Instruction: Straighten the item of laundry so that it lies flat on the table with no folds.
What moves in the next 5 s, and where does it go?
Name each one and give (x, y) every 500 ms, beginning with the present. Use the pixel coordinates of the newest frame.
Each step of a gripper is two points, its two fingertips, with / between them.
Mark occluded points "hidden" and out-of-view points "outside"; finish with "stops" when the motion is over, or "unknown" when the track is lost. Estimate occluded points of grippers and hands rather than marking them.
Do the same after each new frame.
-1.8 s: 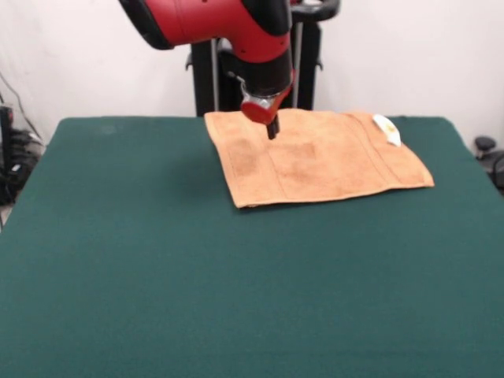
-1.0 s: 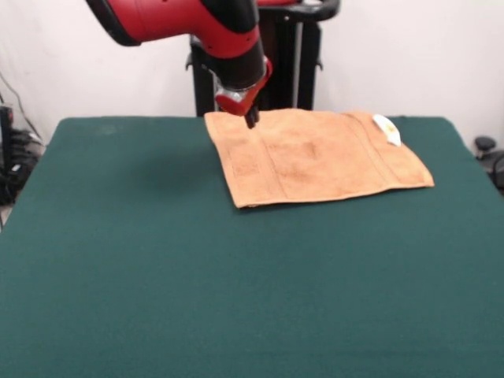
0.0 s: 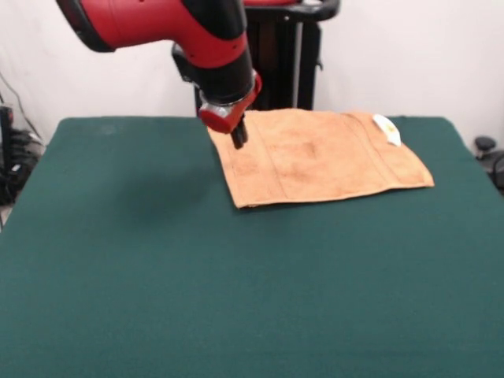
gripper: (243, 142)/(243, 142) (225, 165)/(225, 165) (215, 197)/(215, 197) (218, 210)/(218, 210) (221, 210)/(221, 210) (224, 208)/(224, 208) (208, 200)/(208, 200) (212, 196)/(209, 199) (220, 187)/(202, 208) (222, 188)/(204, 209) (232, 191)/(214, 212)

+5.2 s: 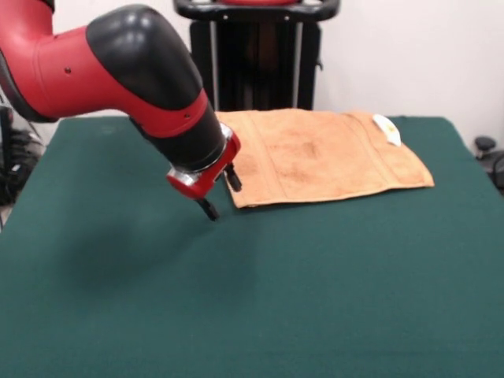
gripper: (238, 190)/(221, 211) (261, 184)/(246, 205) (269, 185)/(256, 206) (275, 185)/(262, 206) (283, 184)/(270, 206) (286, 184)/(274, 206) (282, 182)/(271, 204) (274, 178)/(263, 200) (269, 178)/(259, 199) (260, 189)/(260, 189) (254, 190)/(254, 190)

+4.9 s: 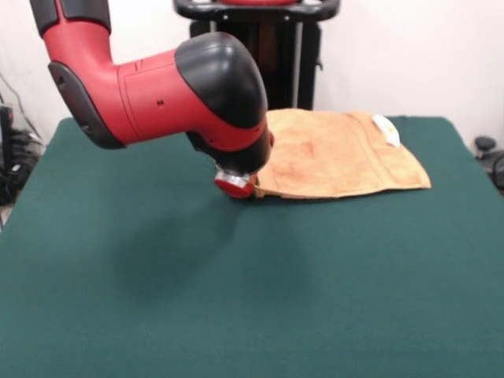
orange towel: (309, 153) (302, 158) (300, 158) (300, 158) (299, 158) (298, 159) (296, 160) (292, 166) (287, 177) (284, 183) (283, 184)
gripper: (256, 190)/(256, 190) (226, 193)/(226, 193) (223, 194)/(223, 194) (223, 194)/(223, 194) (224, 195)/(224, 195) (224, 195)/(224, 195) (224, 199)/(224, 199) (223, 206)/(223, 206) (211, 224)/(211, 224) (205, 233)/(205, 233) (204, 233)/(204, 233)

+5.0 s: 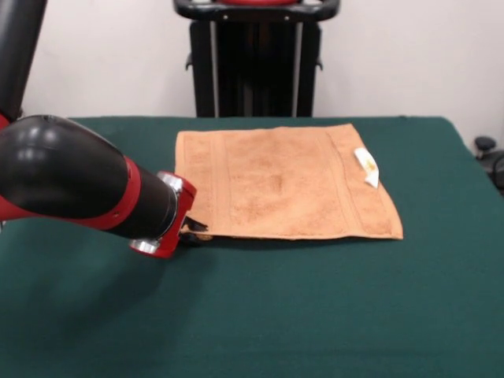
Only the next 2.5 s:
gripper: (204, 233)/(204, 233) (204, 231)/(204, 234) (204, 230)/(203, 234) (203, 230)/(202, 235) (179, 251)/(177, 256) (134, 263)/(124, 278)

